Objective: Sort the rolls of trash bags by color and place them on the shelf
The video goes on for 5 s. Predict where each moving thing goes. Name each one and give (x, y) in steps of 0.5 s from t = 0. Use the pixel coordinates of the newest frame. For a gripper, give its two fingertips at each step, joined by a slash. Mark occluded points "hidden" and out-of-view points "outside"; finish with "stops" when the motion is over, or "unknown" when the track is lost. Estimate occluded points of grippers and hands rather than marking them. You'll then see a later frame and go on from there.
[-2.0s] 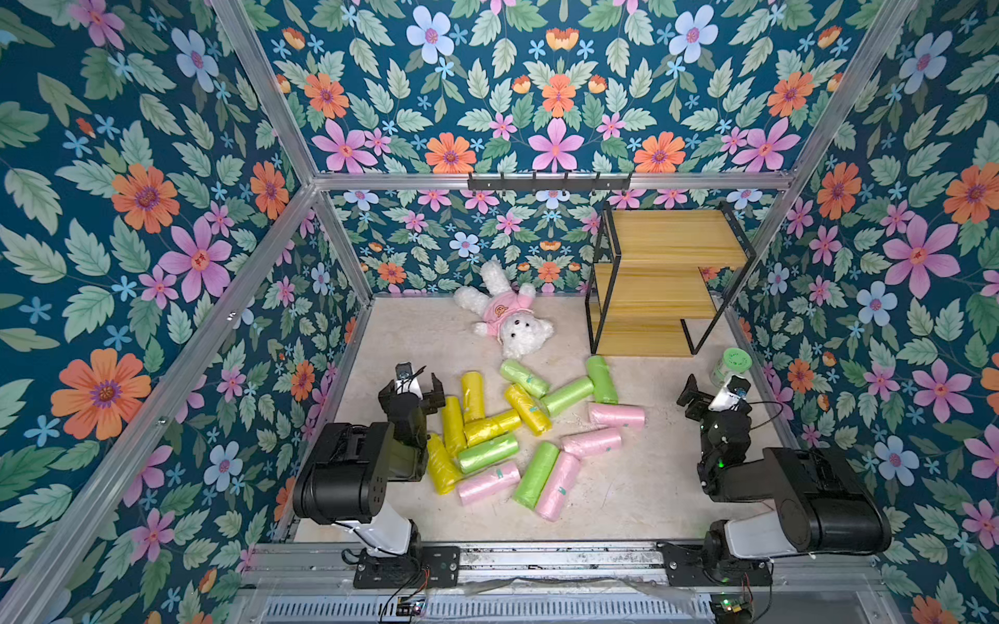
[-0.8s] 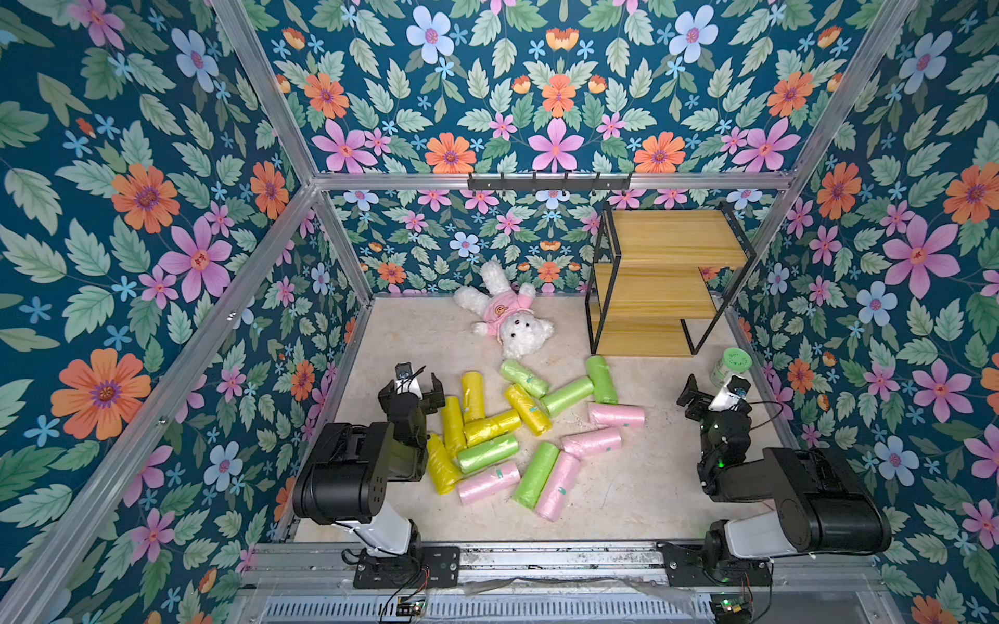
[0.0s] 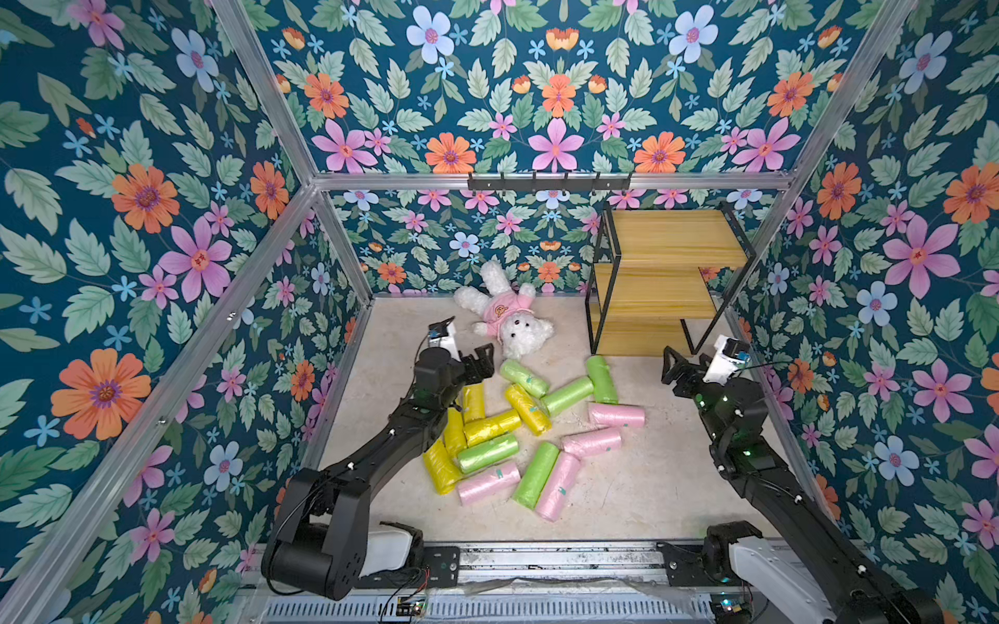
green trash bag roll: (601, 379) (601, 379) (601, 379) (601, 378) (600, 377) (599, 376) (606, 351) (620, 287) (657, 223) (634, 230) (628, 231)
left gripper: (459, 348)/(492, 345) (524, 374)/(548, 379) (541, 378)/(562, 384) (538, 379)/(560, 384) (537, 380)/(559, 385) (537, 381)/(559, 385) (527, 370)/(550, 374) (506, 342)/(535, 340) (514, 324)/(545, 324) stops
right gripper: (667, 348)/(702, 353) (617, 380)/(642, 379) (602, 385)/(624, 381) (596, 387)/(617, 382) (595, 386)/(614, 381) (595, 385)/(612, 381) (603, 367)/(622, 360) (616, 309)/(638, 303) (648, 241)/(671, 236) (627, 239)/(648, 233) (620, 237)/(643, 232)

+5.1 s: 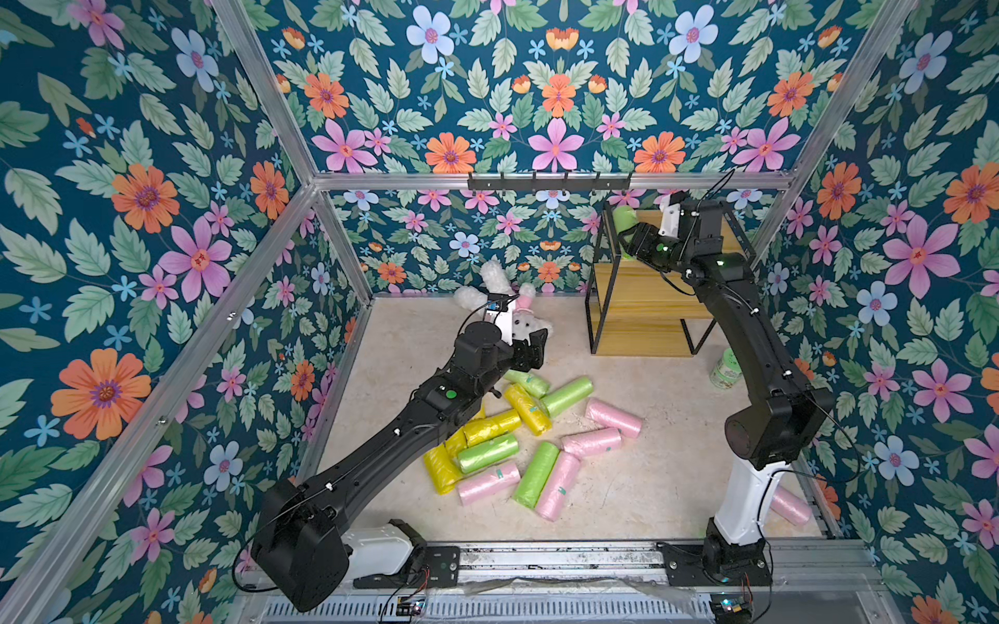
green trash bag roll: (567, 395) (567, 395) (567, 395) (567, 395) (567, 398) (569, 394) (570, 374) (565, 355) (573, 365) (578, 375) (601, 358)
left gripper: (517, 331)/(548, 329) (517, 346)/(547, 346) (532, 382)/(554, 388) (546, 392)/(564, 410) (551, 396)/(564, 415) (553, 394)/(562, 408) (553, 376)/(561, 390) (550, 355)/(559, 370) (556, 364)/(562, 378) (559, 371)/(564, 388) (558, 357)/(573, 392)
right gripper: (620, 237)/(643, 232) (630, 223)/(657, 217) (646, 264)/(673, 264) (640, 328)/(663, 329) (634, 331)/(652, 335) (627, 347)/(646, 349) (618, 357)/(635, 360) (606, 366)/(623, 369) (590, 375)/(606, 369) (586, 378)/(597, 368) (610, 361)/(619, 351)

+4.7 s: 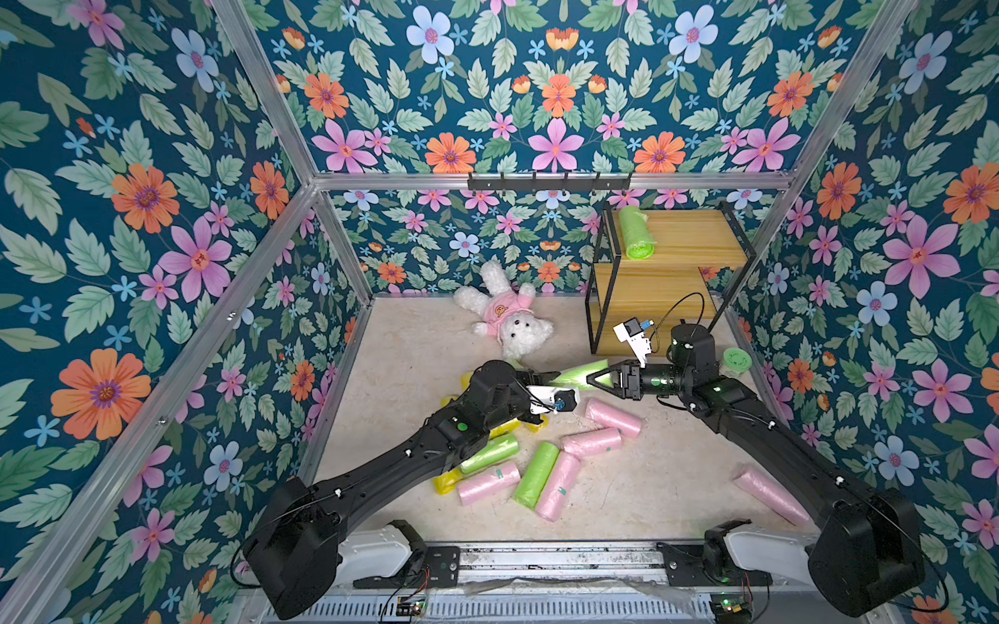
green trash bag roll: (579, 376) (618, 339) (679, 263) (704, 221) (679, 229) (666, 234) (664, 236) (672, 237) stops
left gripper: (559, 371)/(565, 390) (556, 349)/(576, 390) (546, 335)/(578, 367) (539, 326)/(578, 353) (539, 326)/(578, 353) (539, 327)/(578, 355) (538, 328)/(577, 356) (533, 332)/(570, 354) (526, 349)/(558, 359) (519, 362)/(545, 368) (502, 359)/(521, 368)
right gripper: (587, 379)/(595, 368) (626, 343)/(637, 334) (676, 268)/(692, 262) (695, 225)/(715, 221) (672, 231)/(691, 227) (660, 237)/(679, 232) (659, 237)/(682, 234) (667, 246)/(695, 245) (672, 294)/(701, 294) (664, 352)/(689, 352) (648, 369)/(672, 370)

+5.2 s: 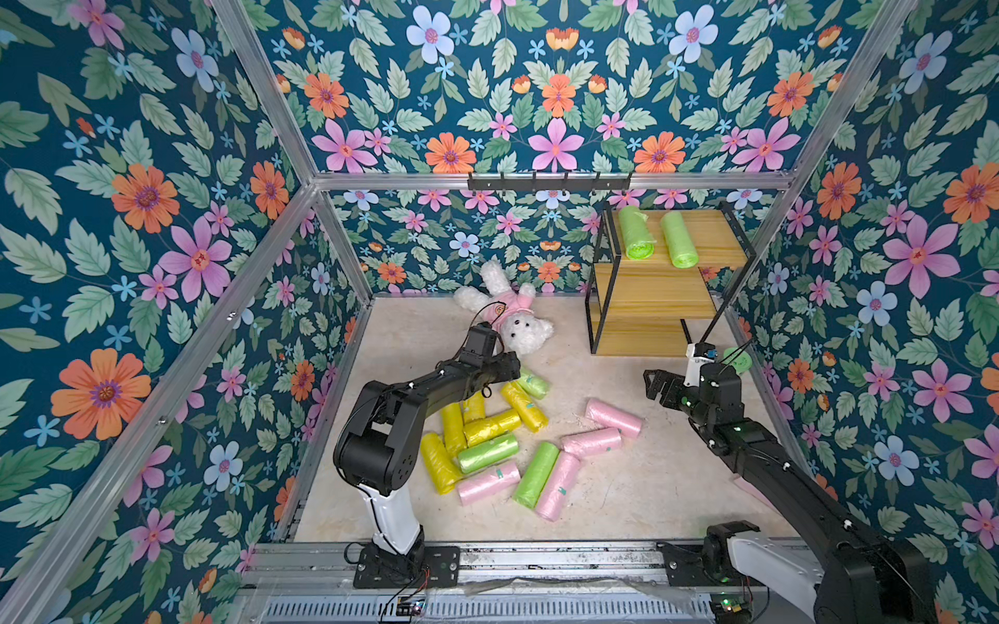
pale green trash bag roll: (526, 378) (535, 384) (546, 387) (546, 387) (547, 379) (553, 348) (550, 340) (551, 340) (552, 340) (576, 325) (656, 273)
left gripper: (503, 357)/(520, 368) (523, 362)/(543, 365) (537, 368)/(560, 368) (537, 373)/(557, 373) (538, 367)/(558, 366) (540, 328)/(554, 324) (533, 322)/(545, 314) (531, 323)/(542, 315) (527, 321)/(542, 312) (518, 319)/(537, 310) (514, 319)/(534, 312)
right gripper: (645, 371)/(668, 373) (640, 371)/(663, 373) (638, 373)/(662, 374) (636, 374)/(659, 375) (625, 373)/(648, 375) (591, 360)/(613, 363) (564, 351)/(584, 354) (555, 350)/(572, 350) (554, 350)/(568, 348) (577, 335)/(592, 331) (652, 286)/(671, 282)

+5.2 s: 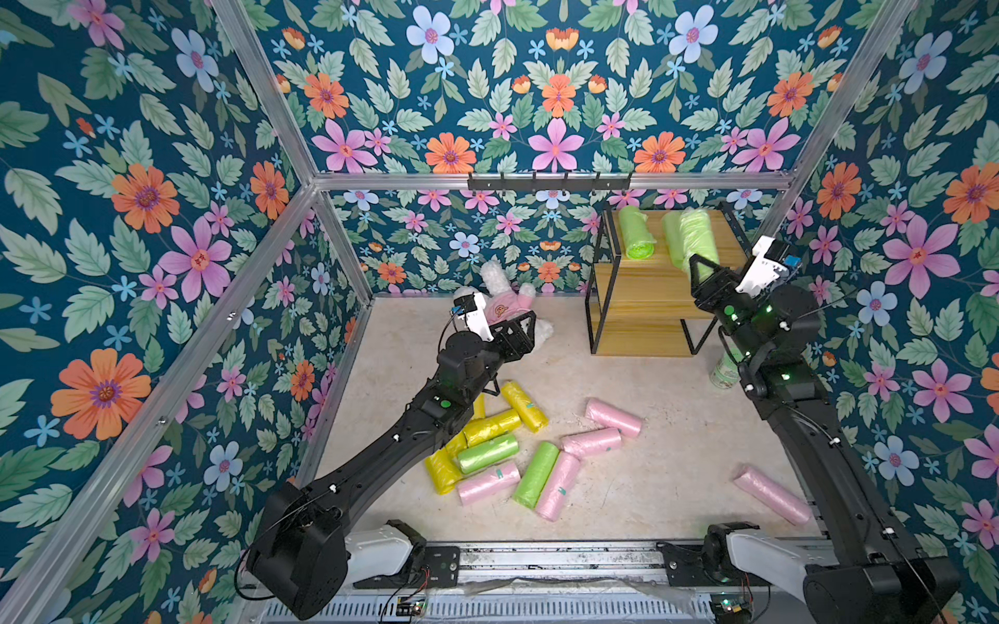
pale green trash bag roll: (699, 245) (729, 229) (710, 234) (693, 234) (683, 232) (689, 232) stops
left gripper: (514, 320)/(534, 314) (524, 328)/(548, 323) (525, 330)/(548, 325) (527, 331)/(550, 327) (528, 332)/(551, 328) (529, 334)/(552, 330) (512, 356)/(535, 355) (495, 389)/(514, 393) (493, 423)/(507, 437) (502, 438)/(513, 458) (500, 437)/(513, 454)
right gripper: (692, 259)/(713, 256) (720, 236)/(741, 234) (702, 240)/(723, 236) (686, 240)/(706, 235) (675, 236)/(697, 231) (685, 231)/(709, 227) (679, 242)/(706, 241) (642, 294)/(670, 293) (596, 364)/(623, 362) (596, 375)/(623, 374) (599, 378)/(626, 376)

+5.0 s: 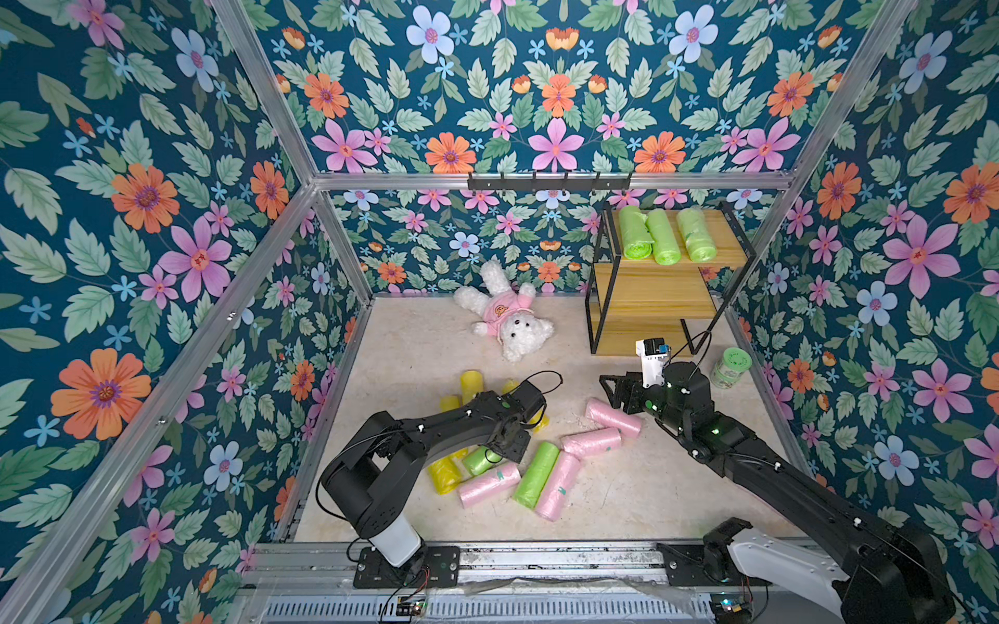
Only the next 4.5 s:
green trash bag roll: (492, 452) (508, 435) (515, 403) (521, 369) (527, 336) (531, 331) (539, 326) (593, 293) (688, 249) (734, 229)
left gripper: (499, 438)/(512, 456) (507, 421)/(524, 434) (509, 390)/(525, 396) (511, 358)/(526, 357) (513, 327)/(526, 318) (516, 322)/(528, 313) (517, 320)/(531, 312) (527, 316)/(545, 307) (543, 319)/(563, 310) (550, 325)/(571, 320)
right gripper: (599, 378)/(626, 376) (599, 378)/(626, 376) (583, 371)/(607, 368) (565, 364)/(587, 360) (548, 358)/(566, 352) (542, 347)/(558, 343) (546, 338)/(560, 335) (596, 306)/(612, 302) (684, 260)/(703, 256) (728, 238)/(749, 235)

